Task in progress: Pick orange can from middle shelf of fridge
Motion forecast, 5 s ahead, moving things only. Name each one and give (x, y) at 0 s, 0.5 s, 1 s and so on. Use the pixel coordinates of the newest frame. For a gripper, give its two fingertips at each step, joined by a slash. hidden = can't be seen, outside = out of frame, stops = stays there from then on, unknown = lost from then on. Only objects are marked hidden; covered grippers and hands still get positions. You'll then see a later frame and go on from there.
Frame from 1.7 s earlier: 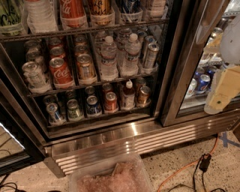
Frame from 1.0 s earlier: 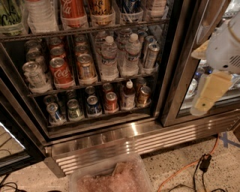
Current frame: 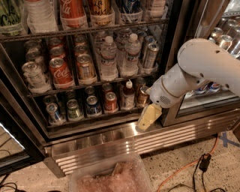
robot gripper with yellow fingers: (138, 131)/(146, 91) (129, 126)/(141, 88) (120, 120)/(137, 84) (110, 116)/(131, 82) (99, 112)/(122, 80) (93, 110)/(118, 77) (91, 111)/(116, 78) (86, 107)/(111, 76) (81, 103)/(105, 74) (76, 99)/(99, 74) (75, 96)/(98, 72)

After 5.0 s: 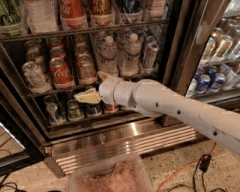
robot gripper with yellow fingers: (75, 96)/(98, 72) (80, 90)/(102, 69) (80, 87)/(102, 68) (78, 86)/(98, 69) (76, 85)/(95, 69) (76, 82)/(95, 68) (77, 79)/(95, 66) (77, 76)/(95, 65) (76, 73)/(93, 64) stops

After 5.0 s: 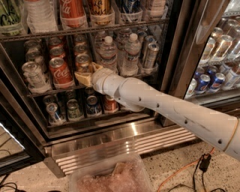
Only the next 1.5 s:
orange can: (85, 68) (86, 67) (89, 65) (92, 64)
robot gripper with yellow fingers: (75, 72)/(92, 63) (76, 72)/(94, 61) (79, 72)/(97, 59) (81, 72)/(100, 57)

